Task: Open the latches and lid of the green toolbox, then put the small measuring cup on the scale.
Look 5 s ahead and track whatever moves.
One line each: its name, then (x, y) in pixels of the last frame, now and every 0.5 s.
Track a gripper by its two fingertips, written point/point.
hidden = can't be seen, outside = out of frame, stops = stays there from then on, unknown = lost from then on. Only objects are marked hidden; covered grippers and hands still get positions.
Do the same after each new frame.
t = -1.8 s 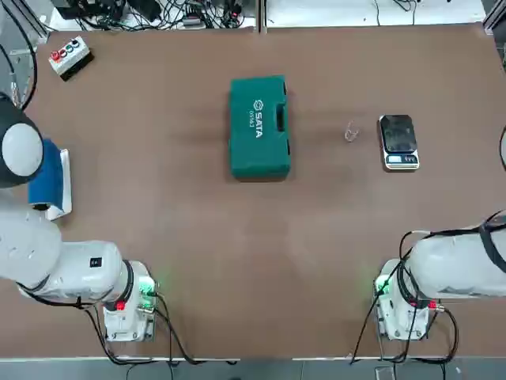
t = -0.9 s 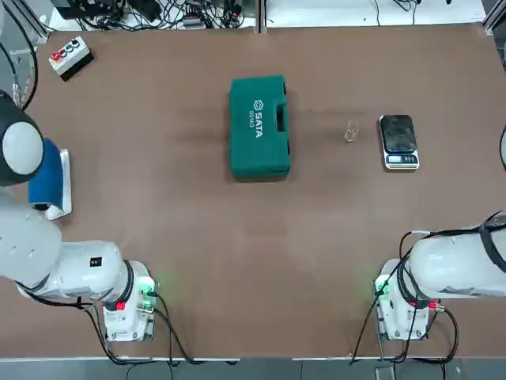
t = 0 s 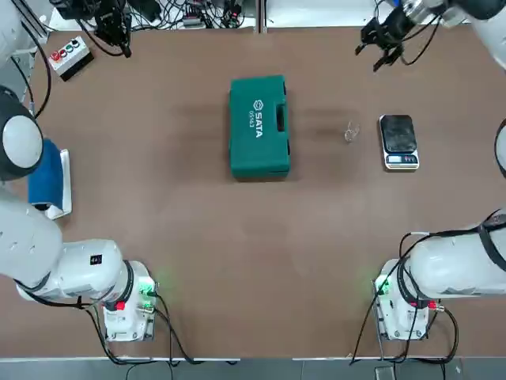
left gripper: (129, 56)/(126, 44) (154, 81)/(153, 66) (175, 93)/(173, 78) (183, 104)/(181, 88) (185, 105)/(183, 90) (187, 107)/(186, 92) (188, 108)/(187, 93) (188, 108)/(187, 93) (188, 108)/(187, 93) (188, 105)/(187, 90) (189, 101)/(188, 86)
right gripper: (356, 54)/(374, 71) (319, 75)/(333, 92) (310, 94)/(317, 111) (294, 104)/(300, 122) (290, 105)/(296, 123) (286, 106)/(292, 123) (284, 109)/(289, 123) (283, 112)/(286, 121) (282, 115)/(284, 120) (280, 105)/(281, 110) (278, 96)/(279, 102)

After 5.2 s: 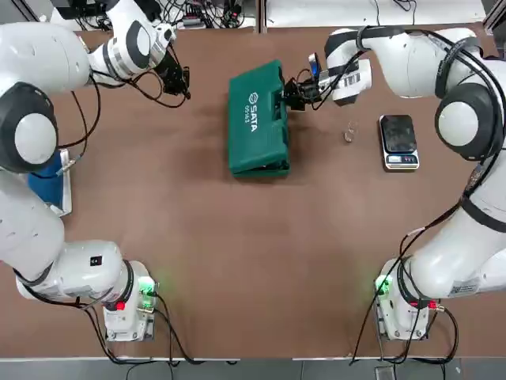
green toolbox: (258, 122) (257, 120) (255, 118) (254, 118) (253, 118) (252, 118) (251, 118) (244, 119) (237, 119) (234, 120) (232, 120)
left gripper: (189, 98)/(188, 83) (202, 95)/(198, 81) (204, 101)/(199, 86) (204, 100)/(199, 86) (204, 99)/(199, 85) (205, 99)/(200, 85) (206, 100)/(201, 85) (204, 98)/(200, 85) (195, 95)/(191, 82) (189, 96)/(186, 82) (188, 97)/(185, 82)
right gripper: (277, 94)/(279, 100) (274, 87)/(275, 93) (268, 85)/(270, 91) (258, 79)/(261, 90) (248, 73)/(253, 88) (238, 68)/(243, 86) (231, 68)/(236, 87) (225, 67)/(230, 89) (227, 55)/(236, 81) (243, 42)/(255, 69) (280, 38)/(297, 57)

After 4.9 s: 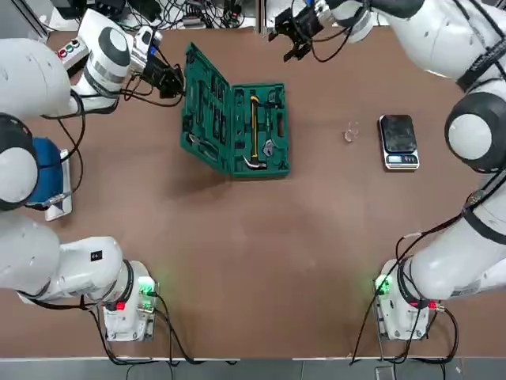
green toolbox: (232, 120) (232, 121) (231, 122) (231, 122) (232, 123) (233, 124) (234, 125) (236, 127) (239, 129) stops
left gripper: (188, 96)/(185, 82) (187, 100)/(183, 85) (185, 101)/(182, 86) (184, 103)/(181, 89) (182, 107)/(180, 92) (181, 111)/(179, 96) (181, 116)/(179, 101) (182, 122)/(180, 108) (183, 127)/(181, 113) (184, 128)/(181, 115) (181, 125)/(178, 111)
right gripper: (269, 40)/(285, 61) (327, 31)/(349, 42) (372, 16)/(399, 21) (393, 15)/(423, 17) (379, 36)/(407, 38) (366, 57)/(392, 59) (354, 83)/(379, 85) (345, 110)/(367, 111) (339, 122)/(359, 122) (338, 127)/(355, 127) (339, 130)/(353, 130)

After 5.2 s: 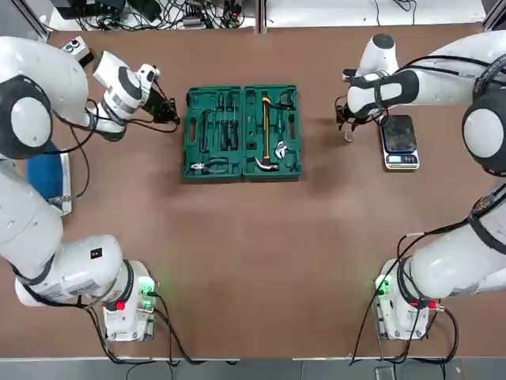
small clear measuring cup: (352, 131) (352, 131) (352, 131) (353, 131) (353, 131) (353, 129) (365, 120) (394, 115) (406, 122) (402, 130) (399, 131)
left gripper: (179, 123)/(176, 109) (143, 104)/(141, 89) (117, 69)/(115, 51) (103, 44)/(102, 27) (85, 27)/(84, 13) outside outside outside outside outside outside
right gripper: (340, 131)/(353, 131) (343, 131)/(353, 131) (346, 131)/(352, 131) (347, 131)/(352, 130) (348, 131)/(352, 130) (349, 129)/(353, 128) (360, 119)/(364, 119) (388, 113)/(393, 113) (401, 120)/(406, 120) (397, 127)/(402, 127) (396, 129)/(401, 129)

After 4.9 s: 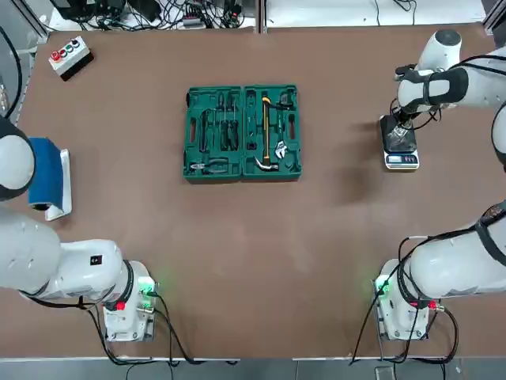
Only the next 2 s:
right gripper: (396, 129)/(401, 129) (395, 130)/(403, 130) (397, 124)/(407, 124) (403, 103)/(416, 100) (409, 55)/(432, 51)

